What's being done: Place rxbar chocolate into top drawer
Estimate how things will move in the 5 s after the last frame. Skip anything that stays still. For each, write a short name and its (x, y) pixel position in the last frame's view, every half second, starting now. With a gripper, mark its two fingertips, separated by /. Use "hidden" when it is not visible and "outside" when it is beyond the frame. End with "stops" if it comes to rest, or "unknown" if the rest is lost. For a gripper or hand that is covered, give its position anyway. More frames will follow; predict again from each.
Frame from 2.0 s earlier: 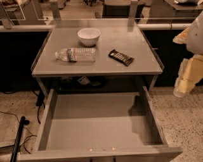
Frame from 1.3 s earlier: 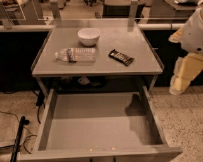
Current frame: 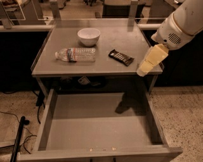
robot gripper: (140, 74)/(139, 67) (133, 70)/(134, 63) (127, 67)/(129, 59) (121, 64)/(125, 56) (118, 62)/(124, 54) (116, 64)/(124, 55) (115, 64)/(124, 55) (114, 64)/(124, 55) (114, 64)/(124, 55) stops

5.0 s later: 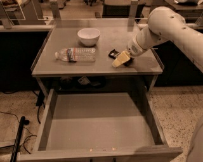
black rxbar chocolate bar: (121, 58) (120, 58) (119, 59) (120, 57) (124, 53) (129, 52) (137, 56) (137, 66) (137, 76) (134, 86) (126, 97)
robot gripper: (114, 65)/(124, 56) (116, 63)/(121, 57) (116, 62)/(120, 58) (117, 60)/(121, 56) (121, 56)/(125, 52) (127, 55)/(130, 51) (135, 60)/(138, 54) (135, 70)/(138, 64) (135, 80)/(138, 73) (132, 91)/(135, 83) (123, 101)/(127, 94)

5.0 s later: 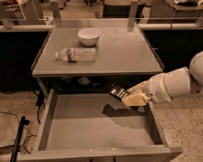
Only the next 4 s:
black rxbar chocolate bar: (126, 97) (117, 107) (112, 114) (109, 118) (107, 122) (107, 123) (108, 123) stops
robot gripper: (123, 101)/(127, 94) (115, 111)/(120, 104) (110, 118)/(115, 110) (106, 122)/(111, 115) (104, 126)/(109, 119) (104, 127)/(110, 120) (105, 127)/(110, 120) (104, 126)/(109, 119) (105, 125)/(110, 118)

